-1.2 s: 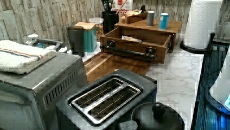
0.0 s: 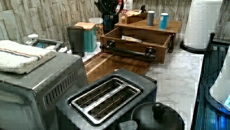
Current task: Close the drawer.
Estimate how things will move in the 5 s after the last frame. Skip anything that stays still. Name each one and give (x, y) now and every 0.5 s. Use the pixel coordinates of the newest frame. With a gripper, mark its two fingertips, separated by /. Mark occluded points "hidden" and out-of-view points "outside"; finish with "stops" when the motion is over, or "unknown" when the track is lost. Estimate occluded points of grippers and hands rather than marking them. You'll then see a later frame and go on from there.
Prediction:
wooden drawer with black handle: (136, 45) (136, 45) (136, 45) (136, 45) (136, 45) (136, 45) (136, 45) (136, 44) (138, 42) (141, 40) (143, 38)
robot gripper: (110, 31)/(112, 30) (116, 44)/(119, 44) (116, 50)/(119, 50) (114, 57)/(117, 57) (118, 66)/(121, 66) (116, 65)/(119, 65) (119, 64)/(121, 64) (122, 61)/(125, 61) (125, 56)/(128, 55) (129, 52)/(131, 51) (132, 49)/(134, 48)

